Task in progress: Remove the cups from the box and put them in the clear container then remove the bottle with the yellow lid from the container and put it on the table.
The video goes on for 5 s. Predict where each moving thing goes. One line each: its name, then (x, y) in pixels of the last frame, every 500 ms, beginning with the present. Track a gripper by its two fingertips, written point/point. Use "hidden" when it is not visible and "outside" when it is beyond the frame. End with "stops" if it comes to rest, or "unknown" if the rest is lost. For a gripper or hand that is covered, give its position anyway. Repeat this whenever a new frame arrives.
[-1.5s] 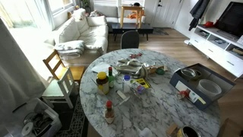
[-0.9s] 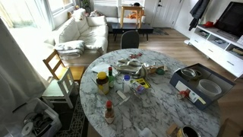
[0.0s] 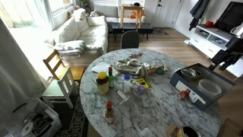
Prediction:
metal cup: (187, 77) (187, 77) (187, 77) (187, 77) (187, 77) (187, 77) (188, 76) (188, 75) (189, 66) (188, 57) (184, 55)
translucent plastic cup: (207, 91) (207, 91) (207, 91) (207, 91) (207, 91) (207, 90) (204, 87) (202, 84) (205, 73) (206, 63) (203, 60)
gripper: (220, 70)/(210, 70) (209, 73)/(196, 70) (207, 75)/(194, 71) (209, 77)/(195, 71) (207, 81)/(193, 75) (203, 84)/(191, 78) (196, 83)/(192, 80) (195, 78)/(194, 77) (200, 67)/(199, 67) (195, 54)/(193, 54) (193, 53)/(192, 53)

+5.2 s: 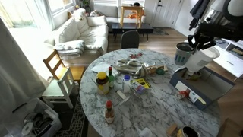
metal cup: (183, 54) (160, 59) (138, 65) (124, 69) (116, 73) (110, 77) (108, 78) (107, 79) (107, 84) (106, 86) (106, 86)
translucent plastic cup: (202, 59) (180, 64) (158, 68) (144, 72) (135, 78) (129, 83) (126, 83) (124, 84) (124, 88) stops
gripper: (193, 53)/(192, 53) (179, 52)/(178, 52) (150, 62)/(148, 61) (132, 66)/(131, 66) (129, 67)/(128, 66) (119, 75)/(118, 75) (118, 76)/(117, 76) (116, 77)/(115, 77) (116, 83)/(115, 83) (115, 85)/(114, 85) (115, 86)/(113, 85)

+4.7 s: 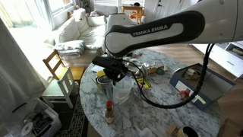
gripper: (115, 85)/(114, 85) (117, 87)/(112, 86) (119, 86)/(108, 82) (120, 81)/(106, 77) (121, 87)/(107, 84) (119, 74)/(104, 70) (115, 71)/(100, 69) (110, 72)/(95, 73) (108, 72)/(94, 75) (107, 73)/(94, 76) (105, 73)/(96, 75)

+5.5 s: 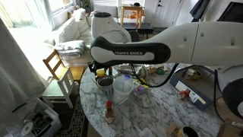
metal cup: (106, 86) (106, 85) (106, 84) (105, 84) (105, 84) (105, 84) (105, 84) (104, 84) (104, 84) (103, 83) (103, 82)
translucent plastic cup: (123, 89) (123, 89) (122, 88) (122, 88) (122, 88) (122, 88) (121, 88) (120, 90) (120, 91) (115, 92) (115, 92)
brown bottle with yellow lid: (102, 81) (101, 79) (100, 77) (99, 75) (99, 72) (99, 69) (99, 66) (99, 63) (99, 62) (99, 60) (104, 50)
gripper: (105, 72)/(96, 74) (104, 69)/(95, 72) (103, 68)/(94, 70) (102, 65)/(93, 68) (102, 63)/(93, 66) (102, 60)/(93, 62) (102, 56)/(93, 57) (102, 52)/(93, 53) (103, 51)/(93, 52) (103, 50)/(93, 51) (109, 38)/(98, 38)

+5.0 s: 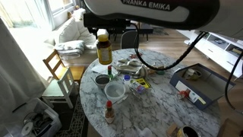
brown bottle with yellow lid: (104, 50) (119, 49) (131, 52) (138, 58) (149, 65) (157, 71) (155, 74) stops
gripper: (109, 38)/(98, 38) (129, 32)/(118, 31) (138, 40)/(128, 39) (142, 48)/(133, 46) (148, 51)/(140, 49) (163, 64)/(157, 62) (160, 67)/(155, 64) (160, 62)/(151, 57) (158, 48)/(145, 44) (153, 40)/(138, 36) (151, 42)/(135, 42)

